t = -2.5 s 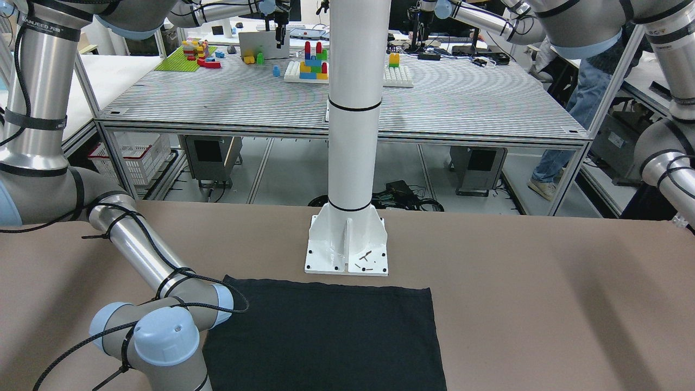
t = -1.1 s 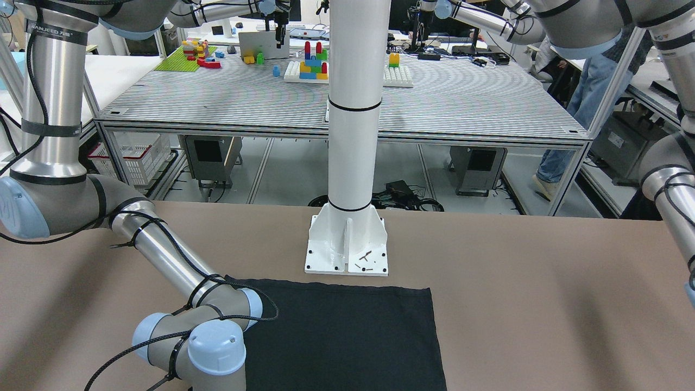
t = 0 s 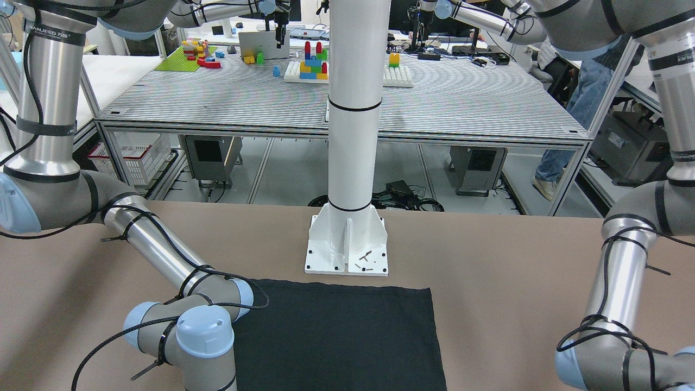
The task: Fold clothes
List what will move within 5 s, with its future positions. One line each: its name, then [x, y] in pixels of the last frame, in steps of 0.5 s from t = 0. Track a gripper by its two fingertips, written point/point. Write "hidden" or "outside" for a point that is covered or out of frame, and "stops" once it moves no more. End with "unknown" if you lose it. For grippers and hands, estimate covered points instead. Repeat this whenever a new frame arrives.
left gripper: outside outside outside outside outside outside outside outside outside [221, 344]/[257, 351] [222, 329]/[254, 335]

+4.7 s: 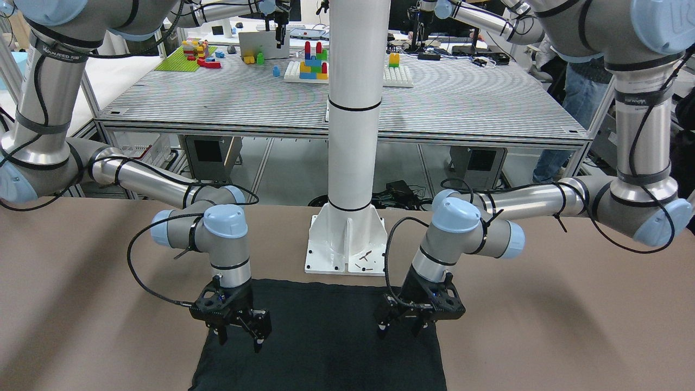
left gripper: [221, 344]/[257, 351] [222, 320]/[251, 326] [223, 295]/[245, 300] [224, 273]/[239, 278] [225, 277]/[229, 278] [227, 277]/[231, 278] [227, 276]/[231, 277] [227, 275]/[232, 277] [228, 275]/[232, 276] [223, 290]/[228, 291] [218, 309]/[223, 310]
right gripper: [381, 337]/[416, 335] [386, 327]/[419, 325] [391, 318]/[422, 316] [395, 310]/[425, 307] [398, 310]/[427, 308] [407, 311]/[435, 310] [419, 294]/[439, 294] [424, 288]/[436, 289] [425, 287]/[431, 288] [431, 304]/[436, 305] [438, 325]/[443, 326]

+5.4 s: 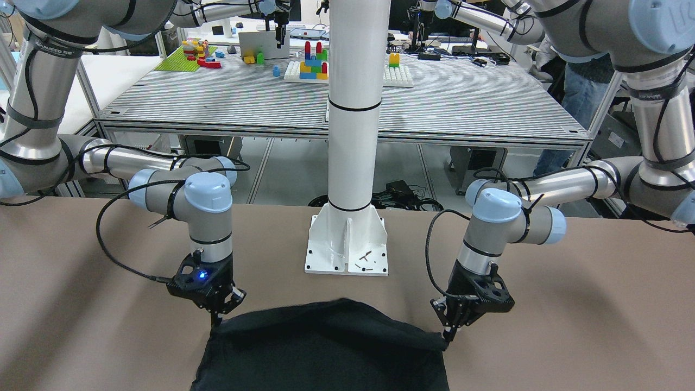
black garment: [323, 352] [305, 371] [295, 385] [299, 387] hidden hidden hidden hidden hidden hidden hidden

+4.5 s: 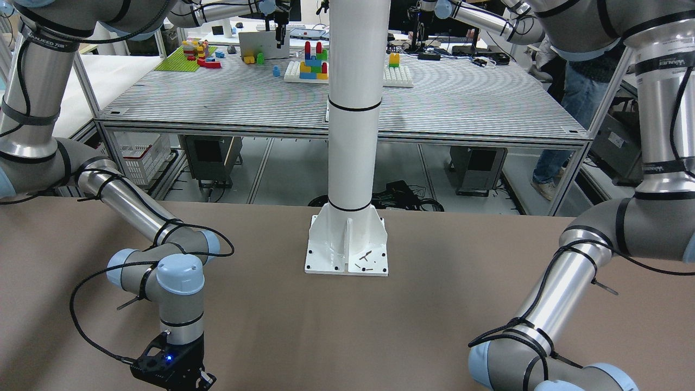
black garment: hidden hidden hidden [281, 341] [281, 341] [281, 341] [281, 341] [281, 341] [282, 341] [283, 341] [295, 344]
left gripper: outside outside outside [277, 238]/[284, 227] [265, 253]/[287, 251] [258, 264]/[288, 266] [256, 269]/[286, 272] [254, 274]/[284, 278] [252, 278]/[282, 282] stops

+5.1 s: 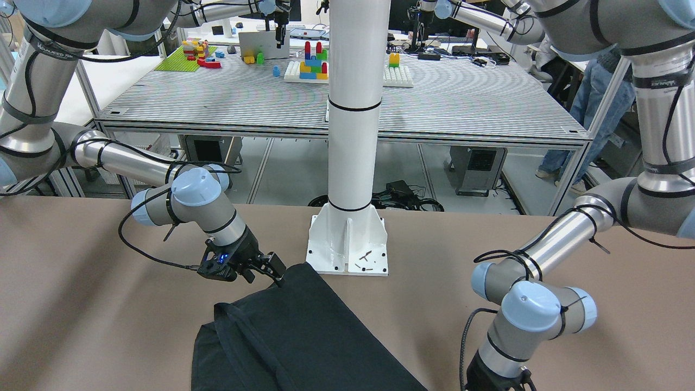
black garment: [296, 344] [308, 349] [319, 354] [329, 358] [329, 358] [329, 358] [329, 358] [329, 358] [329, 358] [326, 357] [318, 353]
left gripper: [251, 282]/[281, 286] [249, 288]/[280, 292] [248, 294]/[279, 298] [249, 301]/[280, 305] [269, 311]/[295, 314] [289, 321]/[311, 323] [305, 329]/[322, 330] [304, 330]/[317, 331] [303, 330]/[313, 331] [297, 328]/[304, 329] [280, 320]/[286, 321]

